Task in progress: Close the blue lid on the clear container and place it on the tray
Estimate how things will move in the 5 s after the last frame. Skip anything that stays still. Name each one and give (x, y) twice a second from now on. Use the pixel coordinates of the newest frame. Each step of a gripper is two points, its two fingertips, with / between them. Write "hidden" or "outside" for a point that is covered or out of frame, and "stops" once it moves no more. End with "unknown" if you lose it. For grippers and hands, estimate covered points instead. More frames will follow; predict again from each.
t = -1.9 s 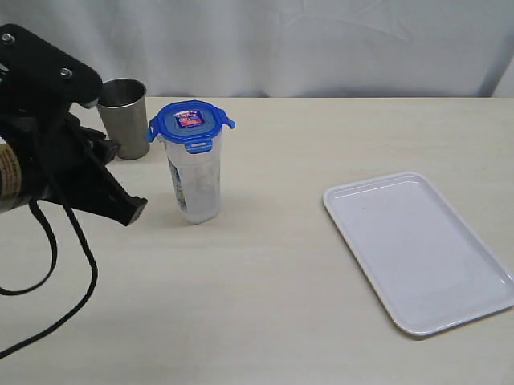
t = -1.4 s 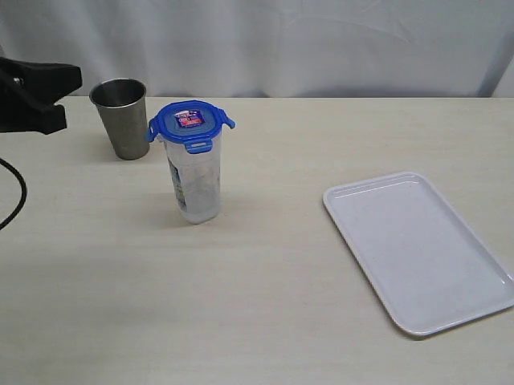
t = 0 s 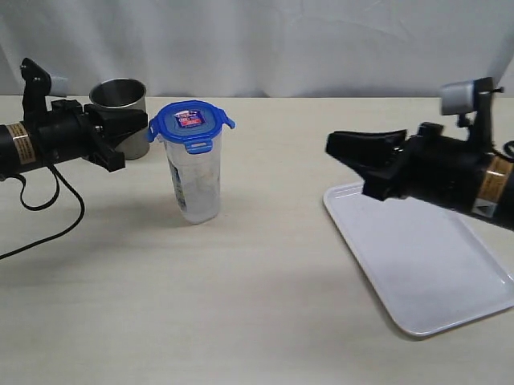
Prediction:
robot's left gripper: (145, 117)/(146, 118) (162, 130)/(163, 131) (160, 132)/(161, 133) (142, 120)/(144, 122) (153, 132)/(154, 133) (150, 136)/(151, 137) (133, 172)/(134, 174) (142, 176)/(168, 221) (162, 165)/(196, 211) (183, 153)/(215, 194) (195, 152)/(226, 192)
robot's right gripper: (323, 146)/(325, 145) (225, 177)/(228, 175) (223, 181)/(226, 180) (225, 182)/(227, 180) (225, 182)/(227, 180) (225, 182)/(228, 181) (238, 173)/(240, 172) (253, 167)/(256, 166) (254, 167)/(256, 166) (260, 169)/(263, 168) (265, 171)/(267, 169)

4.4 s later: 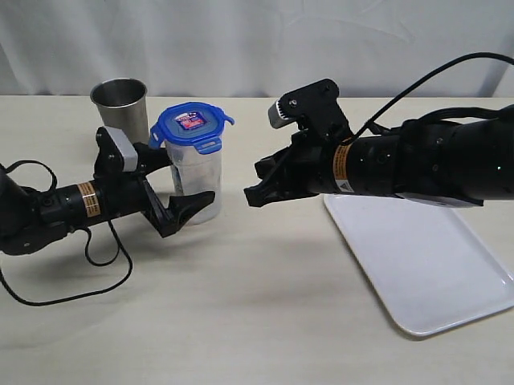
clear container with blue lid: (193, 160) (193, 160) (193, 160) (191, 158) (194, 161) (199, 167) stops
robot's left gripper: (181, 154)/(213, 195) (195, 150)/(226, 190) (196, 156)/(226, 196) (200, 162)/(222, 191) (204, 165)/(224, 196) (212, 173)/(229, 208) stops
robot's right gripper: (257, 169)/(260, 167) (265, 171)/(267, 169) (265, 171)/(267, 169) (285, 167)/(288, 166) (315, 106)/(342, 97) (225, 70)/(248, 67) (217, 135)/(242, 132) (200, 148)/(223, 149) (202, 154)/(225, 153) (214, 140)/(245, 130) (209, 119)/(225, 93)

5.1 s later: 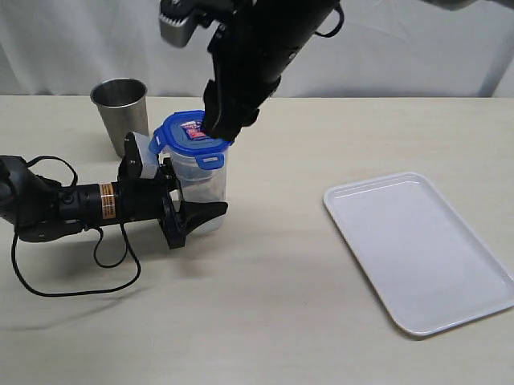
clear container with blue lid: (196, 168) (193, 168) (193, 167) (187, 163) (182, 160) (180, 167) (183, 184) (185, 196) (182, 202) (178, 210) (176, 214)
robot's left gripper: (211, 174)/(227, 208) (211, 173)/(227, 207) (209, 172)/(226, 205) (206, 170)/(225, 201) (202, 167)/(221, 197) (197, 167)/(213, 202) (209, 180)/(211, 228) (211, 191)/(204, 243) (209, 199)/(199, 251) (208, 203)/(197, 254) (208, 204)/(197, 256)
robot's right gripper: (209, 135)/(219, 105) (217, 166)/(216, 140) (213, 170)/(210, 143) (210, 171)/(206, 146) (202, 166)/(199, 142) (197, 175)/(198, 139) (188, 106)/(208, 66) (187, 173)/(199, 139) (187, 192)/(195, 165) (179, 201)/(188, 176) (179, 208)/(187, 188)

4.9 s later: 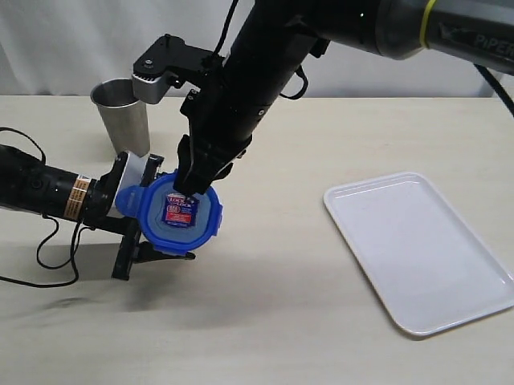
clear container with blue lid: (177, 214) (171, 213) (169, 216) (179, 197) (188, 178) (189, 178) (189, 178) (191, 176) (193, 173) stops
robot's left gripper: (208, 204)/(197, 256) (207, 203)/(196, 256) (207, 202)/(195, 257) (205, 187)/(204, 234) (205, 175)/(209, 218) (201, 172)/(208, 213) (200, 174)/(207, 214) stops
robot's right gripper: (182, 209)/(190, 188) (175, 208)/(183, 189) (170, 219)/(179, 201) (187, 155)/(196, 140) (195, 132)/(209, 120) (205, 149)/(214, 143) (224, 154)/(226, 152) (203, 130)/(213, 123) (166, 130)/(194, 113) (162, 140)/(182, 127) (167, 150)/(186, 136)

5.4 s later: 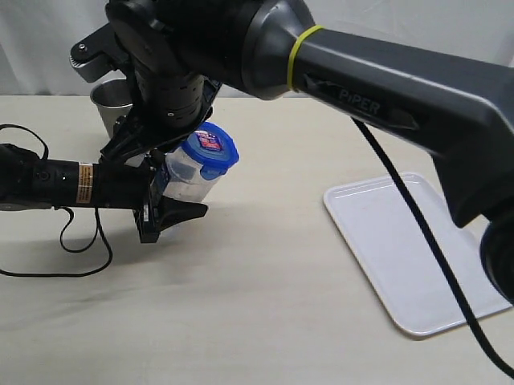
clear container with blue lid: (194, 173) (194, 174) (195, 176) (198, 175) (221, 168) (317, 148) (341, 172) (345, 173) (349, 178) (419, 189) (415, 136)
robot's left gripper: (196, 172)/(207, 210) (196, 171)/(207, 208) (199, 173)/(208, 211) (202, 172)/(211, 209) (219, 170)/(234, 205) (314, 140)/(326, 188) (344, 140)/(323, 184) (359, 152)/(322, 184) (359, 152)/(327, 188) (402, 161)/(401, 214) (406, 136)/(428, 182)
robot's right gripper: (169, 156)/(186, 141) (178, 151)/(193, 134) (170, 147)/(186, 130) (166, 64)/(178, 54) (294, 31)/(298, 28) (468, 51)/(473, 50) (486, 50)/(491, 49) (482, 54)/(486, 53) stops

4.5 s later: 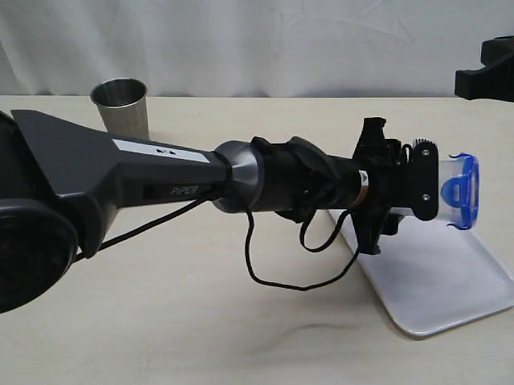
clear container with blue lid: (419, 189) (415, 136) (414, 145) (421, 157) (428, 168) (429, 179) (427, 183) (427, 187) (425, 187) (420, 186) (420, 188)
robot's left gripper: (402, 161)/(401, 214) (406, 136)/(428, 182) (411, 145)/(437, 181) (395, 130)/(425, 160) (438, 163)/(465, 201) (430, 177)/(456, 213) (431, 176)/(457, 213) (428, 173)/(458, 215) (416, 175)/(439, 217) (405, 183)/(419, 227) (370, 166)/(381, 205)

